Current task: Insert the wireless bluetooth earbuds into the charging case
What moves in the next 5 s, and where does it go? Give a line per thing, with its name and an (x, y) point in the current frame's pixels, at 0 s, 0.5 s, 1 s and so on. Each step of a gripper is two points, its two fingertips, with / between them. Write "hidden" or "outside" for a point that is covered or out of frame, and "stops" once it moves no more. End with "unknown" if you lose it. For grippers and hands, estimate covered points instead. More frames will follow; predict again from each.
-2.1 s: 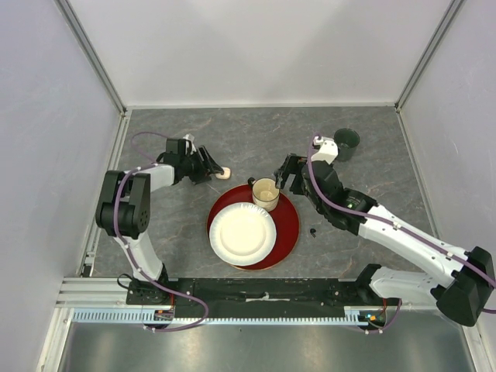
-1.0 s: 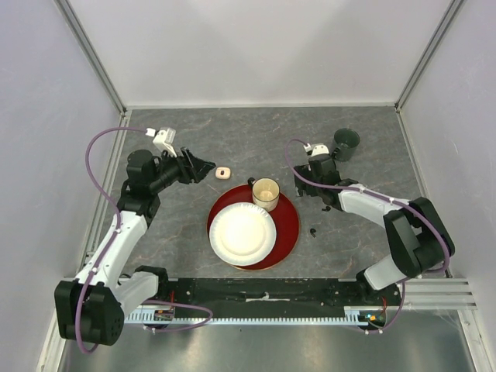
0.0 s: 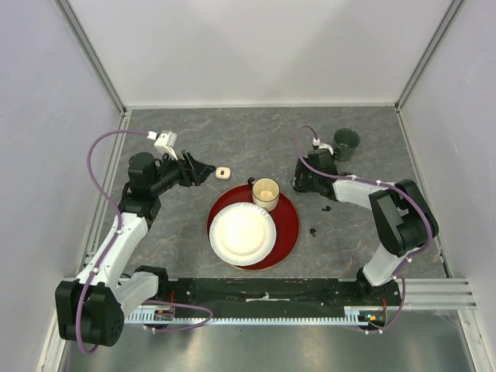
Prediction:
black charging case: (303, 184) (303, 184) (305, 184) (305, 184) (305, 184) (305, 184) (305, 184) (306, 184) (301, 179) (282, 169) (269, 178)
robot's left gripper: (203, 166)/(214, 167) (203, 166)/(214, 167) (203, 166)/(214, 167) (204, 166)/(215, 168) (204, 167)/(215, 169) (204, 167)/(215, 169) (204, 167)/(215, 168) (202, 167)/(217, 169) (199, 166)/(214, 165) (215, 168)/(225, 171) (246, 172)/(254, 180)
robot's right gripper: (292, 182)/(308, 185) (296, 184)/(309, 187) (300, 179)/(314, 188) (301, 183)/(322, 183) (298, 185)/(315, 180) (300, 187)/(313, 183) (299, 187)/(314, 182) (300, 185)/(311, 181) (303, 172)/(315, 168) (278, 173)/(288, 162) (265, 187)/(273, 173)

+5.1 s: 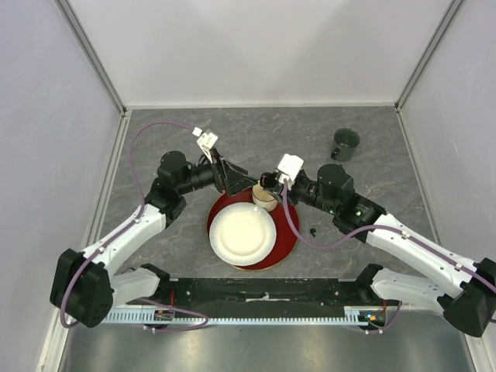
black charging case: (268, 180) (266, 182) (266, 181) (267, 178) (266, 178) (265, 175) (246, 173) (242, 174) stops
robot's left gripper: (248, 172)/(256, 180) (259, 174)/(265, 180) (265, 177)/(269, 181) (265, 181)/(269, 184) (269, 183)/(270, 184) (266, 178)/(267, 180) (244, 177)/(246, 179) stops
robot's right gripper: (265, 188)/(272, 174) (262, 190)/(270, 177) (263, 189)/(271, 175) (263, 187)/(272, 173) (264, 187)/(273, 174) (261, 190)/(278, 168) (266, 155)/(289, 149) (257, 162)/(265, 175) (251, 161)/(253, 175) (242, 170)/(243, 181) (241, 170)/(242, 179)

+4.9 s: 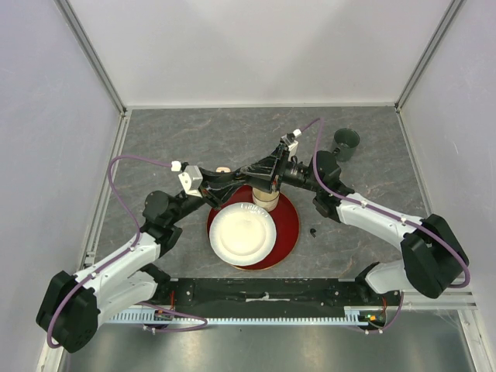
black charging case: (242, 174) (242, 174) (241, 174) (241, 173) (240, 174) (240, 174) (240, 174) (240, 174) (241, 181) (245, 185) (247, 187)
robot's left gripper: (243, 176)/(245, 179) (242, 173)/(246, 180) (242, 170)/(248, 180) (246, 171)/(251, 178) (247, 170)/(251, 177) (246, 169)/(252, 178) (247, 170)/(250, 175) (248, 171)/(251, 176) (246, 182)/(249, 187) (253, 187)/(255, 192) (255, 190)/(256, 195)
robot's right gripper: (241, 170)/(242, 179) (241, 170)/(241, 178) (241, 170)/(240, 178) (241, 169)/(239, 178) (239, 172)/(238, 181) (240, 170)/(238, 179) (240, 169)/(238, 178) (241, 169)/(239, 181) (247, 171)/(257, 169) (248, 191)/(262, 181) (250, 188)/(264, 179)

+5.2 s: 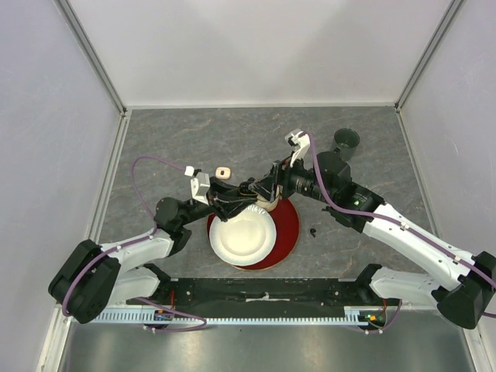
black charging case: (247, 187) (245, 188) (237, 182) (237, 181) (236, 181) (237, 181) (239, 182) (238, 184) (226, 190) (223, 193) (222, 194)
robot's left gripper: (255, 193)/(257, 198) (253, 192)/(255, 197) (245, 184)/(248, 190) (245, 184)/(248, 189) (245, 183)/(248, 188) (247, 183)/(249, 188) (248, 183)/(250, 189) (245, 186)/(248, 192) (236, 189)/(239, 196) (233, 192)/(235, 199) (231, 193)/(234, 199)
robot's right gripper: (251, 185)/(264, 176) (250, 180)/(267, 172) (244, 184)/(256, 184) (237, 186)/(241, 189) (239, 186)/(241, 188) (241, 185)/(244, 187) (242, 185)/(248, 186) (266, 173)/(281, 175) (323, 189)/(337, 196) (331, 199)/(342, 209) (328, 199)/(336, 208)

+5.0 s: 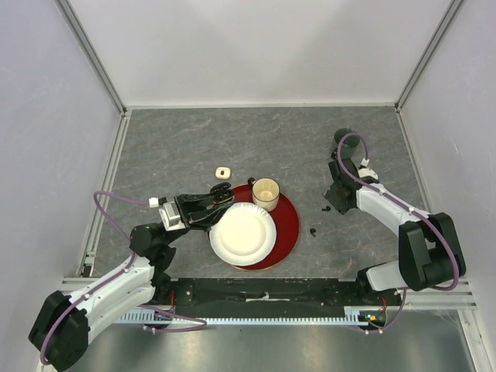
robot's right gripper: (329, 198)/(337, 207) (326, 201)/(333, 208) (328, 206)/(332, 210) (328, 205)/(332, 208) (328, 203)/(331, 204) (325, 202)/(328, 202) (316, 204)/(325, 203) (314, 203)/(326, 207) (321, 205)/(327, 208) stops

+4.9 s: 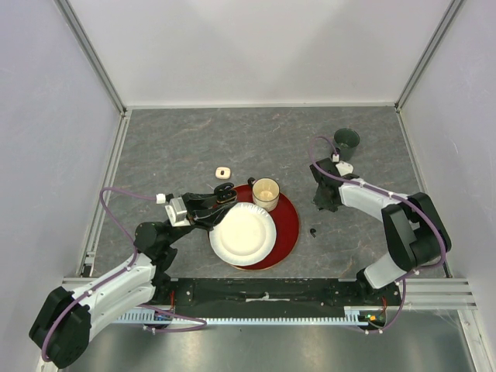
robot's right gripper: (320, 204)/(327, 207) (323, 204)/(327, 206) (322, 200)/(326, 201) (314, 198)/(318, 198) (312, 206)/(316, 205) (308, 206)/(320, 203) (309, 206)/(319, 207) (314, 203)/(321, 205) stops

